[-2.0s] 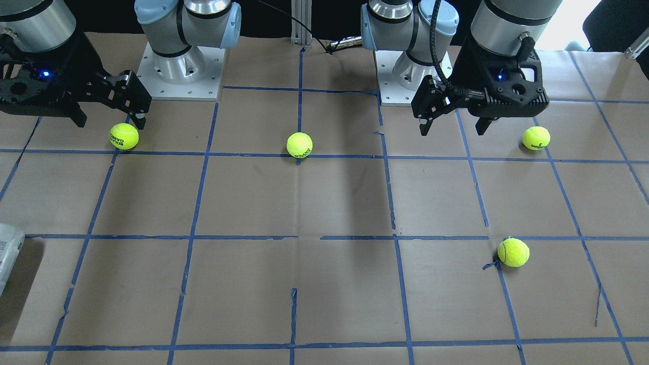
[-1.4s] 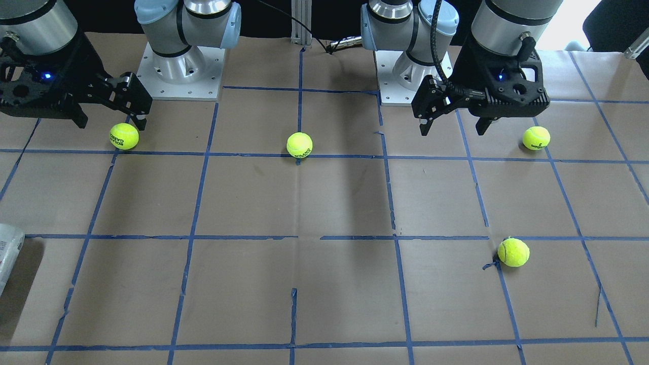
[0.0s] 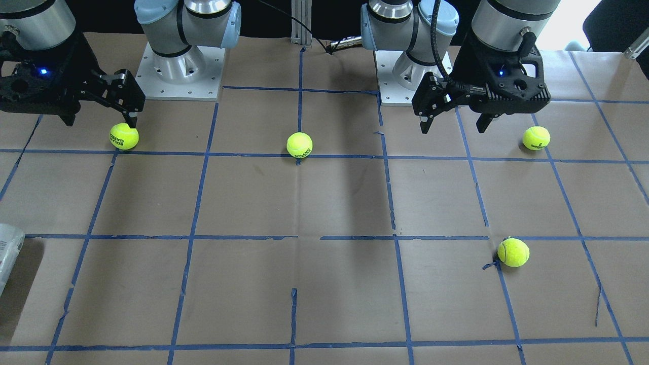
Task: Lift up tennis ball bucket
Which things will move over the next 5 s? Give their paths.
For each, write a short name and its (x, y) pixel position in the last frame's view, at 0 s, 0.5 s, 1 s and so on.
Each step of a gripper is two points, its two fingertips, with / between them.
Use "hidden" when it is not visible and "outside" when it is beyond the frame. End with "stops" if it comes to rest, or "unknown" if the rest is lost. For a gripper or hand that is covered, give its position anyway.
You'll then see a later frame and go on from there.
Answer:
clear tennis ball can with white label: (3, 258) (3, 258) (3, 258) (3, 258) (3, 258) (3, 258) (3, 258) (3, 255) (1, 251) (0, 246) (49, 250)
robot's right gripper: (134, 125)/(76, 122) (140, 125)/(84, 124) (138, 131)/(82, 130) (52, 187)/outside outside outside outside outside outside outside (32, 322)/outside

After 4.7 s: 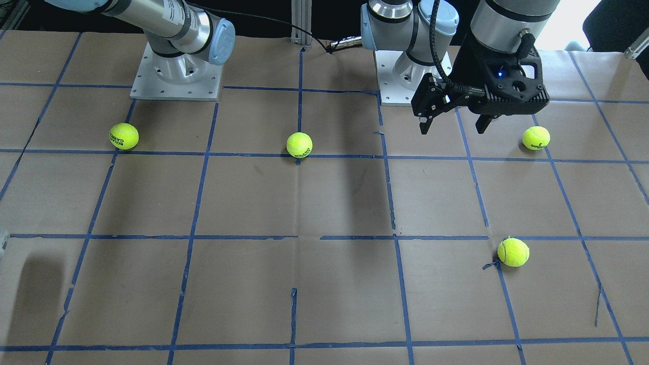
clear tennis ball can with white label: (0, 244) (77, 253) (154, 261) (231, 270) (256, 264) (268, 257) (279, 250) (284, 248) (284, 250) stops
robot's left gripper: (476, 130)/(425, 131) (476, 130)/(425, 131) (476, 130)/(425, 131) (477, 130)/(425, 130) (477, 130)/(425, 130) (477, 130)/(425, 130) (477, 130)/(425, 130) (476, 131)/(425, 131) (442, 153)/(396, 149) (389, 224)/(353, 218) (347, 244)/(318, 237)
robot's right gripper: outside (101, 311)/(59, 337) (249, 266)/(234, 298) (285, 252)/(283, 283) (306, 238)/(310, 267) (317, 226)/(321, 257) (309, 222)/(307, 262) (256, 224)/(240, 267) (194, 204)/(156, 242) (178, 200)/(126, 228) (159, 197)/(99, 217)

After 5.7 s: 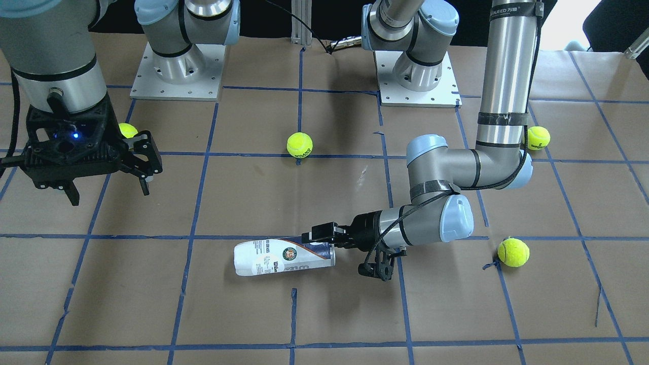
clear tennis ball can with white label: (284, 255) (287, 251) (289, 247) (312, 255) (343, 266) (358, 274) stops
robot's left gripper: (324, 242)/(303, 237) (310, 237)/(305, 237) (324, 232)/(321, 232) (344, 253)/(341, 253) (351, 243)/(348, 242) (343, 249)/(340, 248) (345, 255)/(335, 251) (365, 245)/(322, 231) (391, 186)/(341, 174) (438, 138)/(390, 133) (444, 133)/(396, 131)

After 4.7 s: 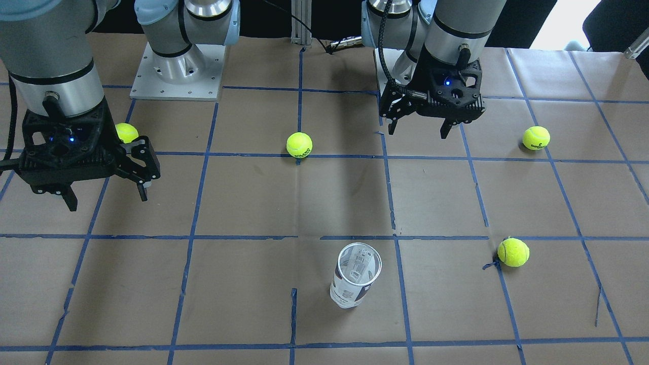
robot's right gripper: (144, 199)/(79, 208) (144, 199)/(79, 207) (144, 199)/(79, 207) (145, 190)/(82, 197) (157, 161)/(98, 165) (159, 128)/(99, 130) (160, 115)/(101, 114) stops

